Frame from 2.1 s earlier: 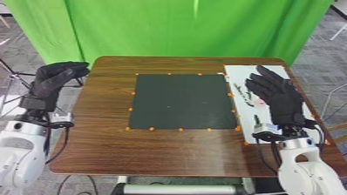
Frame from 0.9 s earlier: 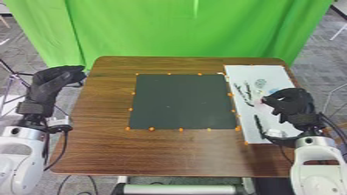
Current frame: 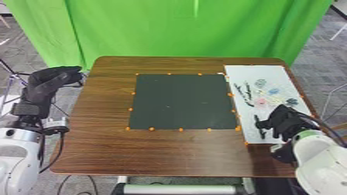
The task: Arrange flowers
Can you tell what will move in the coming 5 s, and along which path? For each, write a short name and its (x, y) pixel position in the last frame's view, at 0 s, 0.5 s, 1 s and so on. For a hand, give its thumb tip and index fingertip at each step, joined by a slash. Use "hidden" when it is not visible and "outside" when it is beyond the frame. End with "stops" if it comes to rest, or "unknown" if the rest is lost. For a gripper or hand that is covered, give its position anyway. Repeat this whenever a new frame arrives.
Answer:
narrow dark green leafy sprig: (260, 127) (260, 127) (259, 126) (259, 125) (259, 125) (257, 125) (258, 120) (248, 108) (214, 97) (175, 103) (160, 111)
left: (66, 75)/(82, 76) (65, 75)/(81, 76) (65, 75)/(80, 76) (64, 75)/(80, 76) (64, 76)/(80, 77) (66, 78)/(81, 79) (66, 77)/(82, 78) (63, 78)/(79, 80) (47, 85)/(60, 88) (46, 86)/(58, 89) (53, 89)/(64, 92)
right: (262, 126)/(255, 125) (263, 131)/(253, 128) (263, 136)/(252, 131) (263, 134)/(254, 131) (262, 134)/(256, 136) (263, 133)/(261, 135) (264, 127)/(261, 129) (256, 114)/(253, 115) (222, 101)/(218, 103) (183, 108)/(179, 109) (169, 116)/(165, 115)

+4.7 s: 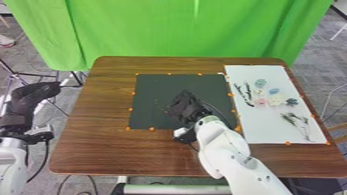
narrow dark green leafy sprig: (163, 108) (158, 113) (154, 117) (151, 120) stops
left: (48, 87)/(60, 90) (56, 90)/(67, 93) (59, 90)/(70, 93) (61, 90)/(73, 93) (62, 91)/(74, 94) (64, 91)/(76, 93) (70, 89)/(82, 93) stops
right: (171, 113)/(167, 114) (167, 118)/(164, 115) (166, 120)/(162, 116) (164, 123)/(159, 116) (160, 127)/(151, 115) (158, 130)/(150, 119) (157, 130)/(150, 121) (158, 129)/(150, 120) (159, 128)/(151, 120) (159, 126)/(150, 118) (156, 119)/(146, 111)

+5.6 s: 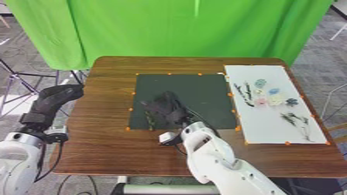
left: (72, 89)/(83, 93) (72, 89)/(84, 92) (73, 88)/(85, 91) (74, 87)/(86, 90) (75, 88)/(87, 91) (75, 90)/(87, 93) (75, 92)/(87, 95) (75, 93)/(87, 97) (75, 95)/(87, 98) stops
right: (152, 111)/(141, 102) (150, 112)/(139, 105) (148, 113)/(137, 108) (146, 114)/(136, 111) (189, 79)/(179, 71) (232, 66)/(222, 59) (266, 87)/(255, 84) (287, 107)/(277, 103) (304, 124)/(296, 119) (307, 129)/(297, 126) (308, 130)/(298, 127)

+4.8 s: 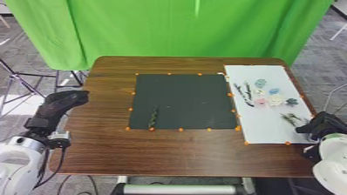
light green branching sprig: (297, 124) (297, 124) (297, 124) (296, 120) (296, 114) (266, 101) (219, 96) (195, 102) (186, 109) (179, 115) (180, 111)
left: (76, 95)/(88, 99) (76, 96)/(88, 100) (77, 96)/(89, 100) (77, 97)/(89, 100) (77, 97)/(89, 101) (78, 97)/(90, 101) (80, 97)/(92, 100) (81, 97)/(93, 101) stops
right: (307, 133)/(296, 130) (309, 126)/(301, 123) (307, 127)/(295, 124) (305, 123)/(295, 120) (304, 115)/(297, 113) (274, 103)/(269, 101) (227, 98)/(222, 96) (201, 103)/(196, 101) (191, 109)/(186, 106) (185, 114)/(181, 112) (187, 112)/(182, 109)

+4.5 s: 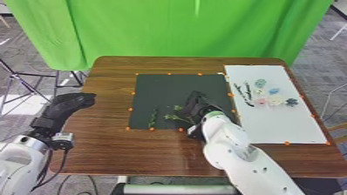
light green branching sprig: (179, 115) (180, 111) (181, 107) (181, 107) (181, 106) (181, 106) (179, 108) stops
right: (185, 114)/(181, 112) (187, 112)/(182, 109) (187, 111)/(183, 107) (187, 111)/(182, 106) (186, 111)/(180, 106) (185, 111)/(179, 106) (182, 111)/(175, 106) (178, 111)/(171, 106) (178, 112)/(171, 107) (189, 106)/(180, 102) (205, 95)/(196, 91)

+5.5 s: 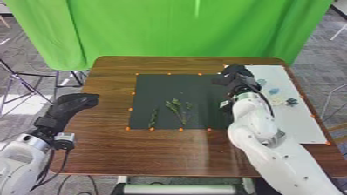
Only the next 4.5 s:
dark green forked sprig: hidden hidden hidden (245, 94) (242, 95) (236, 94) (229, 92) (214, 96) (208, 103) (208, 108)
left: (86, 99)/(98, 102) (80, 96)/(92, 100) (73, 94)/(87, 98) (69, 93)/(82, 96) (71, 94)/(84, 97) (72, 94)/(86, 97) (73, 94)/(86, 98) (74, 95)/(87, 98) (76, 96)/(89, 99) (77, 96)/(90, 100)
right: (222, 84)/(212, 81) (231, 89)/(221, 86) (239, 94)/(231, 91) (245, 98)/(238, 96) (240, 100)/(236, 100) (238, 99)/(234, 99) (234, 94)/(230, 93) (219, 97)/(215, 96) (213, 105)/(209, 103) (210, 112)/(206, 111)

